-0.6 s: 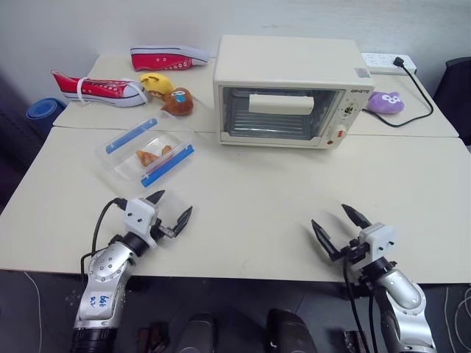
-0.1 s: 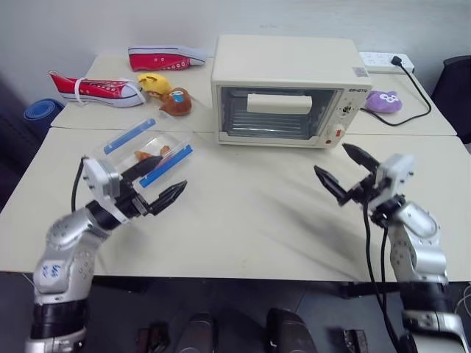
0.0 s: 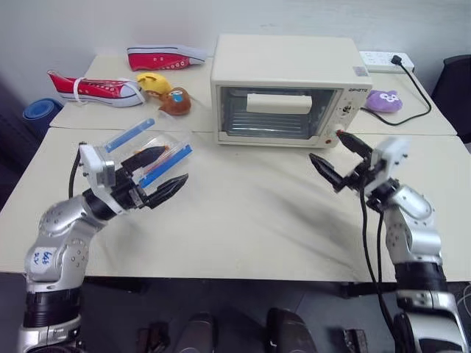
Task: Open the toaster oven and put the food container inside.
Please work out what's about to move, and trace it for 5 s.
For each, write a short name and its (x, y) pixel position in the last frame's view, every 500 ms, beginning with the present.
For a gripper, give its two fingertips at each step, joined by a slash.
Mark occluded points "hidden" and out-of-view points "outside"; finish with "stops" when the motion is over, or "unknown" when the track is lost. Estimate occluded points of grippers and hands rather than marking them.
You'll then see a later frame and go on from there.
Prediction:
glass toaster oven door: (275, 115) (271, 120) (267, 125) (266, 130) (267, 153) (266, 168) (267, 169) (269, 170) (264, 168) (266, 169) (269, 170)
clear food container with blue clips: (143, 152) (138, 153) (134, 155) (131, 156) (136, 154) (138, 153) (140, 153) (146, 151) (136, 154) (172, 152) (209, 151)
left gripper: (166, 147)/(188, 174) (170, 135)/(190, 158) (174, 124)/(191, 142) (197, 107)/(200, 110) (219, 141)/(221, 144) (187, 161)/(199, 170) (118, 167)/(146, 182) (54, 191)/(84, 192) (118, 160)/(121, 166) (144, 155)/(146, 160) (170, 149)/(171, 154)
right gripper: (336, 132)/(309, 154) (319, 132)/(293, 157) (302, 133)/(277, 160) (295, 138)/(270, 166) (328, 170)/(304, 197) (331, 171)/(309, 202) (302, 151)/(283, 188) (285, 163)/(272, 203) (288, 170)/(274, 208) (304, 175)/(288, 211) (320, 180)/(301, 214)

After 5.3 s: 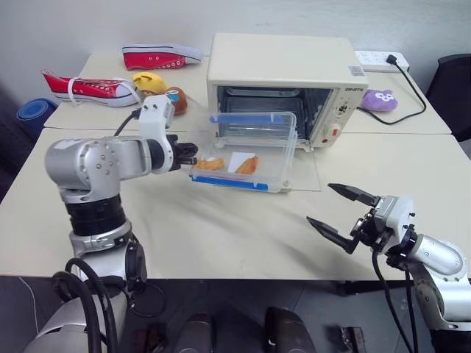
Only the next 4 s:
glass toaster oven door: (266, 168) (272, 170) (269, 169) (272, 170) (267, 169) (263, 168) (258, 168) (261, 168) (264, 120)
clear food container with blue clips: (242, 150) (263, 148) (265, 150) (270, 151) (267, 133) (263, 115) stops
left gripper: (197, 146)/(198, 151) (219, 144)/(221, 149) (224, 129)/(225, 133) (215, 175)/(217, 178) (233, 159)/(235, 162) (232, 129)/(235, 132) (197, 157)/(204, 165) (177, 187)/(184, 223) (159, 131)/(179, 154)
right gripper: (328, 185)/(306, 216) (331, 184)/(306, 214) (339, 182)/(313, 213) (296, 193)/(290, 201) (288, 161)/(286, 164) (290, 134)/(287, 136) (308, 158)/(306, 161) (308, 183)/(305, 187) (321, 118)/(319, 121)

